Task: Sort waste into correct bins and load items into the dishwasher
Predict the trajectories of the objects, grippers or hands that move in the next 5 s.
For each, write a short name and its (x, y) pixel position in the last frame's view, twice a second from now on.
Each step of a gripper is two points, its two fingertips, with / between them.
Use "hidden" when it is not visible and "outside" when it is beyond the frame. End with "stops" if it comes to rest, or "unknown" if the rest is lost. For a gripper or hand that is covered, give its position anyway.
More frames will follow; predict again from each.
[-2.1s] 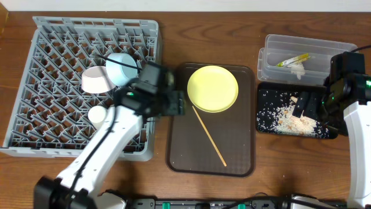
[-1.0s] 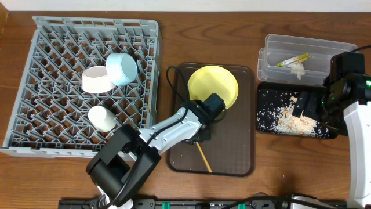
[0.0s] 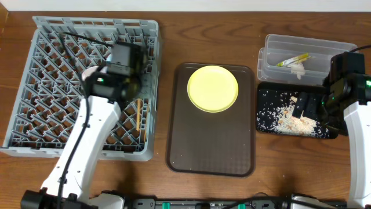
yellow plate: (213, 89) (213, 89) (213, 89) (205, 89) (196, 89) (191, 85) (181, 72) (164, 69) (166, 87) (201, 102) (204, 103)
robot's left gripper: (140, 82)/(141, 83) (140, 77)/(150, 78) (192, 74)/(212, 84) (215, 98)/(228, 111) (210, 105)/(211, 105) (208, 108)/(208, 108) (207, 87)/(208, 88) (173, 64)/(174, 65) (159, 60)/(159, 60) (159, 66)/(163, 65) (201, 91)/(214, 97)

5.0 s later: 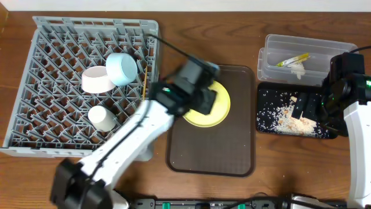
yellow plate: (204, 103) (201, 102) (191, 98) (188, 88) (166, 70) (151, 75) (147, 81) stops
robot's left gripper: (201, 91)/(214, 97) (216, 120)/(226, 131) (208, 115)/(209, 116) (213, 102)/(213, 103) (191, 76)/(192, 76) (163, 63)/(164, 63) (130, 63)/(147, 59) (105, 112)/(128, 108) (101, 129)/(132, 132) stops
robot's right gripper: (296, 114)/(328, 127) (296, 114)/(328, 127) (296, 114)/(328, 127) (296, 114)/(328, 127) (296, 114)/(328, 127) (296, 115)/(328, 127) (296, 111)/(328, 124) (288, 87)/(320, 93) (290, 123)/(325, 128) (287, 140)/(321, 145) (279, 120)/(314, 117)

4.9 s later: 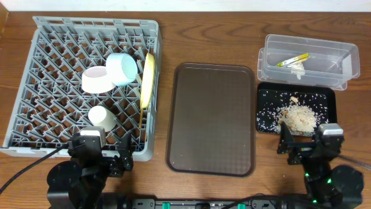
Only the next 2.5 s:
robot's left gripper: (101, 131)/(133, 133) (101, 131)/(133, 133) (101, 131)/(133, 133) (102, 135)/(134, 138) (110, 116)/(138, 118) (110, 117)/(138, 119)
robot's right gripper: (283, 123)/(318, 122) (270, 120)/(301, 118) stops

